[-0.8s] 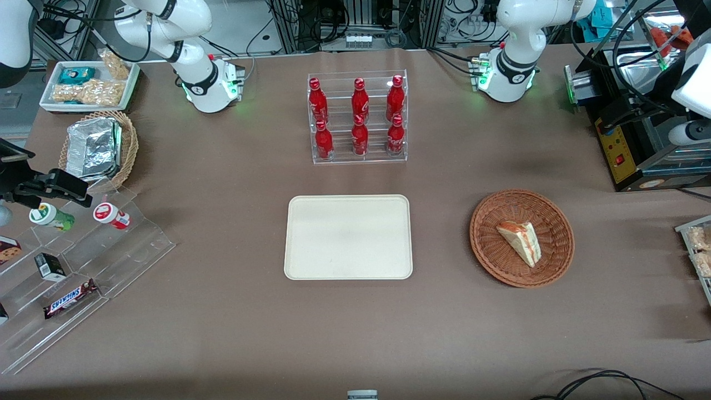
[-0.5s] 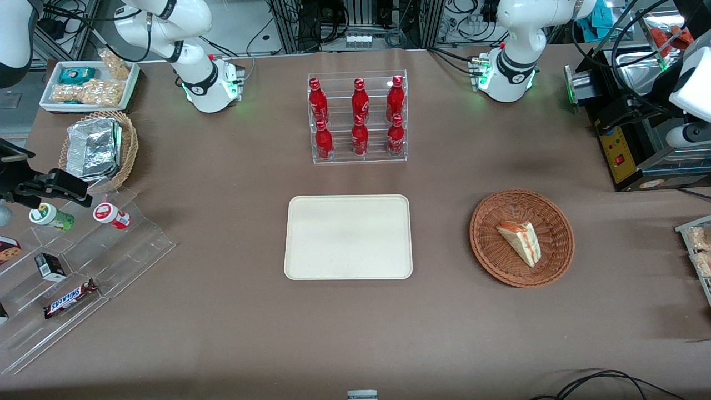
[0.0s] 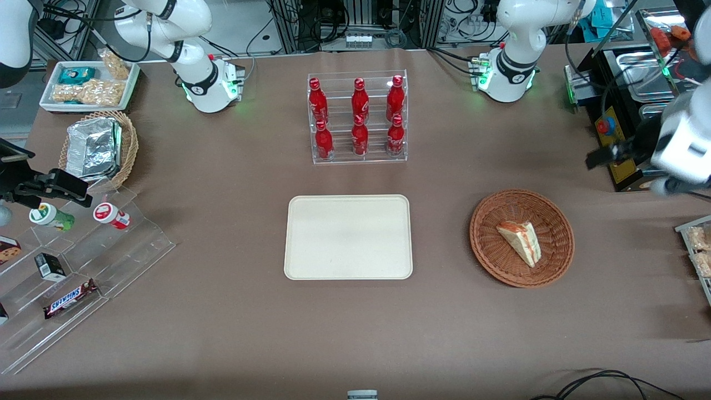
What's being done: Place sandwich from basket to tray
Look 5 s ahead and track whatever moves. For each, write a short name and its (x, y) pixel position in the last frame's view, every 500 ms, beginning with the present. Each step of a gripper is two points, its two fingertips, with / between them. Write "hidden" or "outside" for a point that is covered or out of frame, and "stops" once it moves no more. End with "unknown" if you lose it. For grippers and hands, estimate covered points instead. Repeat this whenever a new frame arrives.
triangular sandwich: (520, 241) (520, 241) (520, 241) (520, 241) (520, 241) (498, 237) (438, 230) (385, 224) (360, 226) (354, 228) (353, 228)
gripper: (590, 163)/(632, 153) (552, 217)/(584, 203) (526, 239)/(549, 219) (517, 241)/(538, 222) (511, 238)/(524, 226) (518, 227)/(523, 223) (458, 205)/(463, 203) (376, 205)/(381, 204) (351, 212)/(356, 211) (349, 214)/(359, 213) (341, 217)/(365, 214)

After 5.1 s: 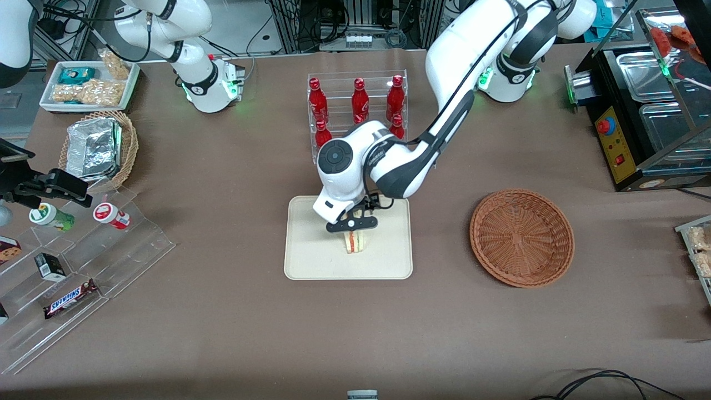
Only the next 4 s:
gripper: (341, 216)/(370, 212) (394, 198)/(431, 190) (527, 176)/(568, 165) (569, 176)/(610, 163) (616, 145)/(663, 134) (601, 126)/(648, 117) (605, 124)/(652, 113) stops

